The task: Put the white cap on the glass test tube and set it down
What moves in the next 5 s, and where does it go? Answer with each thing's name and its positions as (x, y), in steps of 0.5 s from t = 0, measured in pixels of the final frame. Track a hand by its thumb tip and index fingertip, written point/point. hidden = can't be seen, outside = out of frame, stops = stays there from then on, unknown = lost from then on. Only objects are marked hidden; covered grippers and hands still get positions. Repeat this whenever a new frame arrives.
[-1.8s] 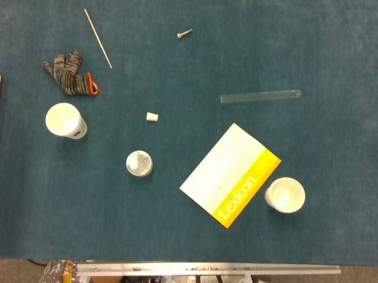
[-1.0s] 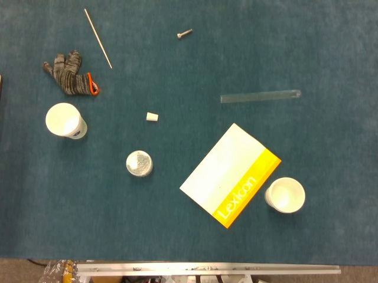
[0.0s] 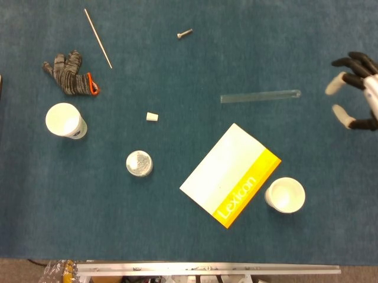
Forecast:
glass test tube: (260, 96) (260, 96) (260, 96) (260, 96) (260, 96) (260, 96) (260, 100) (262, 91) (271, 75) (280, 63) (284, 60)
left robot hand: outside outside outside outside outside outside outside (2, 137)/(4, 108) (46, 132)/(46, 107) (94, 130)/(91, 108) (124, 133)/(116, 112)
right robot hand: (334, 107)/(328, 92) (289, 104)/(283, 87) (263, 104)/(256, 88) (255, 103)/(249, 89) (255, 102)/(249, 89) (262, 102)/(257, 90) (260, 104)/(256, 94) (259, 96)/(257, 86) (267, 81)/(266, 69) (276, 69)/(276, 57) (280, 66)/(280, 54)

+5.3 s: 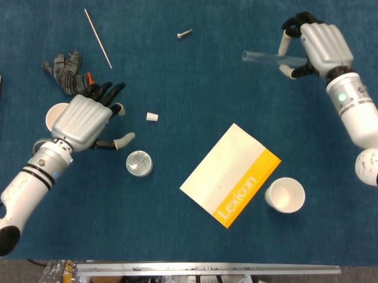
glass test tube: (286, 61) (288, 60) (291, 59) (295, 58) (297, 57) (299, 57) (301, 56) (307, 55) (309, 54) (311, 54) (307, 55)
white cap: (152, 117) (152, 117) (152, 117) (152, 117) (152, 117) (152, 117) (154, 118) (157, 119) (159, 119) stops
left robot hand: (133, 135)/(122, 113) (138, 130)/(125, 110) (147, 133)/(133, 113) (153, 136)/(139, 116) (159, 136)/(145, 117) (159, 135)/(144, 116) (163, 136)/(148, 117) (170, 137)/(154, 118) (175, 137)/(161, 118) (177, 137)/(163, 114) (167, 138)/(159, 108)
right robot hand: (281, 67)/(281, 55) (283, 66)/(283, 54) (286, 66)/(287, 53) (290, 65)/(291, 52) (292, 64)/(293, 51) (294, 63)/(294, 51) (297, 62)/(298, 50) (301, 61)/(303, 49) (305, 60)/(307, 48) (305, 60)/(307, 48) (302, 61)/(304, 50)

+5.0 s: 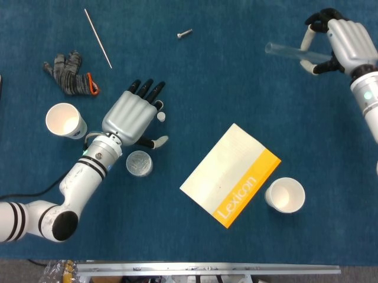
glass test tube: (307, 55) (309, 56) (310, 56) (312, 57) (312, 57) (313, 57) (312, 61) (298, 73) (268, 90) (237, 105) (214, 108)
white cap: (161, 117) (161, 117) (161, 117) (161, 117) (162, 117) (162, 117) (163, 116) (153, 113) (137, 104) (123, 95) (131, 92)
left robot hand: (167, 138)/(159, 108) (160, 131)/(165, 109) (162, 127)/(164, 109) (161, 125)/(164, 110) (160, 123)/(164, 111) (161, 122)/(165, 112) (162, 121)/(165, 110) (151, 119)/(154, 106) (134, 110)/(136, 97) (121, 102)/(122, 88) (129, 98)/(129, 84)
right robot hand: (302, 61)/(304, 50) (304, 62)/(305, 50) (305, 63)/(307, 50) (306, 63)/(308, 51) (307, 63)/(309, 51) (308, 63)/(310, 51) (306, 67)/(308, 55) (292, 80)/(293, 67) (262, 96)/(262, 83) (230, 110)/(229, 98) (209, 114)/(209, 102)

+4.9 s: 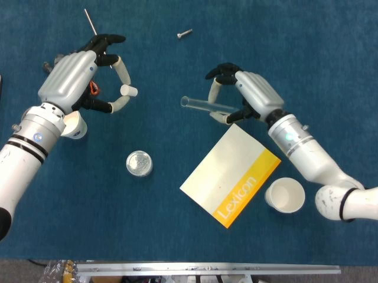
glass test tube: (217, 108) (204, 109) (192, 109) (186, 110) (182, 110) (181, 111) (180, 111) (178, 110) (180, 107) (192, 117) (187, 124)
white cap: (129, 91) (139, 95) (139, 94) (141, 97) (146, 100) (146, 101) (149, 103) (149, 104) (141, 104) (153, 122) (147, 134)
left robot hand: (126, 97)/(127, 83) (137, 101)/(137, 87) (137, 101)/(137, 87) (139, 103)/(139, 90) (145, 106)/(145, 93) (145, 107)/(145, 93) (147, 108)/(148, 95) (149, 110)/(149, 97) (147, 103)/(149, 66) (114, 92)/(112, 50) (97, 90)/(92, 46)
right robot hand: (211, 114)/(211, 102) (200, 114)/(200, 103) (188, 115)/(188, 103) (182, 116)/(182, 104) (179, 116)/(179, 104) (178, 118)/(178, 106) (177, 117)/(177, 105) (175, 117)/(175, 105) (180, 113)/(180, 102) (196, 122)/(194, 111) (188, 129)/(185, 119)

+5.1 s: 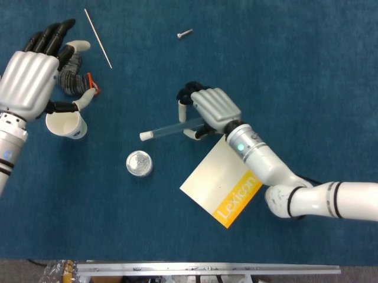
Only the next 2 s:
left robot hand: (94, 90)/(89, 46) (89, 90)/(83, 44) (90, 90)/(83, 42) (67, 90)/(58, 41) (27, 108)/(12, 61)
right robot hand: (185, 131)/(182, 121) (186, 130)/(179, 117) (201, 120)/(185, 91) (273, 87)/(262, 61) (360, 96)/(354, 71)

